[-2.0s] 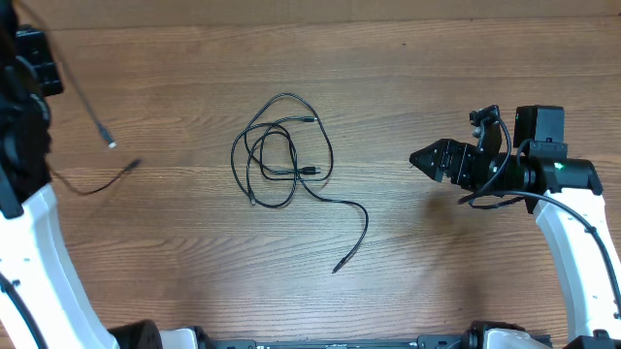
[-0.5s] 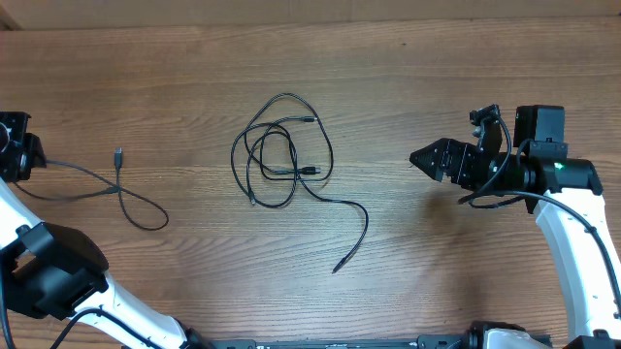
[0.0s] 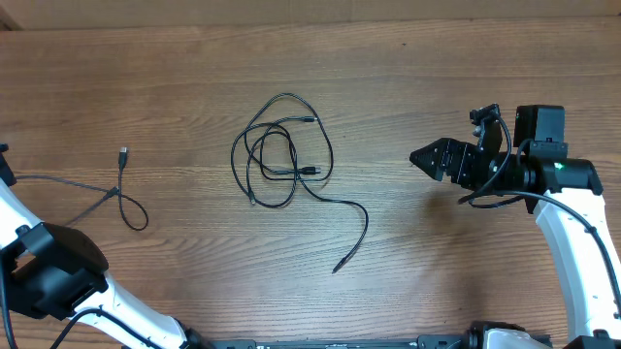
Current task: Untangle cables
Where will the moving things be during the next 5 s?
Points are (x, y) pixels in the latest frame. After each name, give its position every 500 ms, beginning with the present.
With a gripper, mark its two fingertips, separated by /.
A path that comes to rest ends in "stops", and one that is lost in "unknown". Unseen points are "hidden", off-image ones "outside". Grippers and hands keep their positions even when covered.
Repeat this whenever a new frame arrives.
black cable with silver USB plug: (82, 192) (91, 189) (110, 183) stops
robot's left gripper: outside outside (12, 207)/(6, 157) (94, 132)/(130, 92) (229, 120)/(276, 105) (270, 143)/(318, 145) (267, 159)/(311, 177) (268, 180)/(307, 201) (268, 193)/(302, 211) (293, 204)/(312, 213) (298, 218)/(298, 219)

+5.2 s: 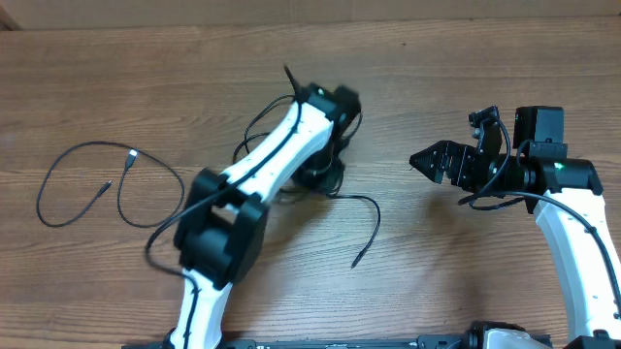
long black cable: (297, 182) (299, 163) (254, 155) (242, 148) (237, 144) (225, 133) (189, 121) (107, 97) (93, 112) (80, 128) (66, 143)
robot's left gripper: (312, 188)/(312, 188) (306, 85)/(306, 85) (201, 7)/(202, 7) outside outside outside outside outside outside outside outside
robot's right gripper: (414, 161)/(446, 171) (414, 161)/(446, 171) (414, 161)/(446, 171) (413, 162)/(446, 172) (372, 173)/(404, 179) (338, 177)/(370, 179) stops

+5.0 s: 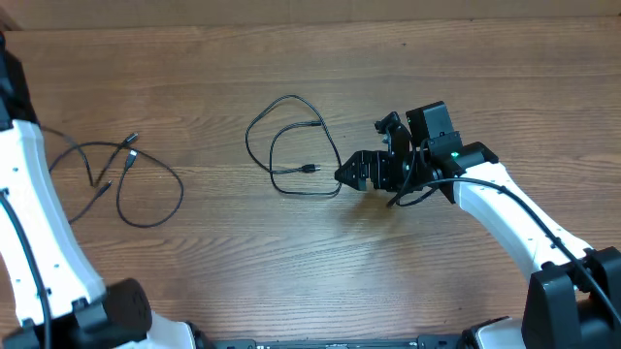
long black cable: (66, 143) (131, 121) (144, 111) (134, 98) (133, 98) (140, 113) (139, 119) stops
robot's left gripper: outside outside (229, 30)/(229, 30) (150, 68)/(150, 68) (148, 98)/(148, 98) (142, 124)/(167, 92) (138, 82)/(177, 58) (220, 63)/(269, 70) (256, 123)/(300, 134) (249, 167)/(291, 170) (250, 166)/(292, 166)

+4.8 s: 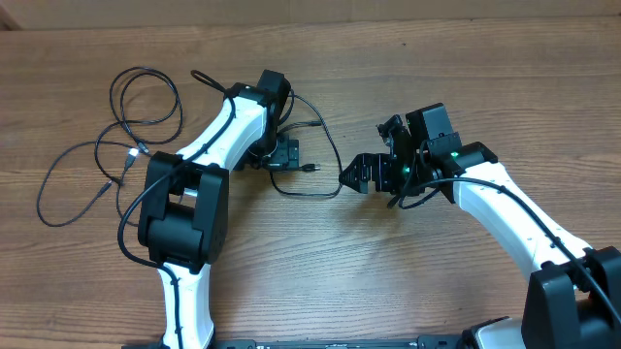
short black cable with black plugs: (294, 147) (294, 147) (294, 146) (291, 147) (248, 153) (234, 154) (219, 156) (213, 156) stops
robot's left gripper: (245, 167)/(287, 168) (249, 169)/(291, 165) (242, 175)/(284, 167) (225, 175)/(267, 168) (182, 178)/(222, 163) (150, 187)/(188, 166) (144, 173)/(187, 155) (155, 137)/(208, 122) (210, 137)/(264, 134) stops

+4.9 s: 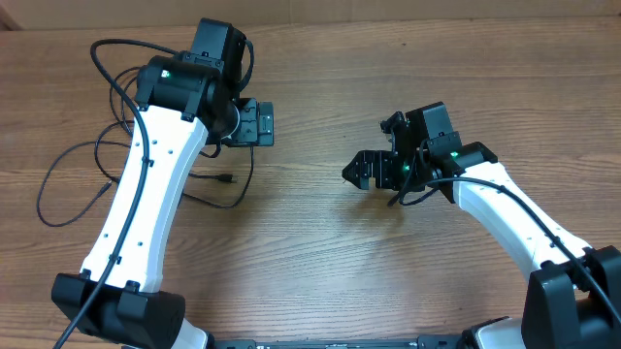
robot's left gripper: (211, 137)/(265, 135) (211, 137)/(265, 135) (207, 108)/(263, 105) (199, 121)/(255, 119) (189, 149)/(240, 153) (177, 180)/(226, 183) (174, 203)/(220, 197) (175, 205)/(226, 204) stops

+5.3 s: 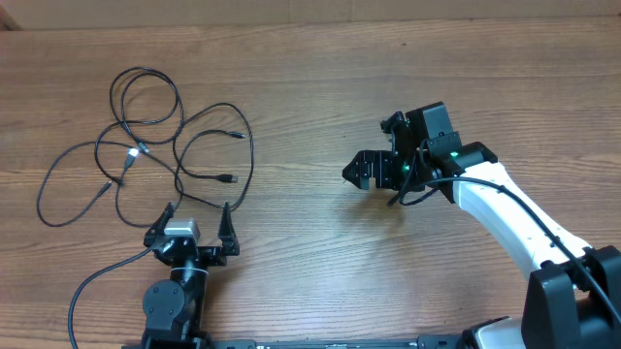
robot's right gripper: (347, 174)/(383, 175) (347, 180)/(386, 180) (365, 182)/(403, 164) (411, 184)/(456, 165) (416, 200)/(461, 182) (428, 203)/(474, 192) (443, 197)/(494, 192) stops

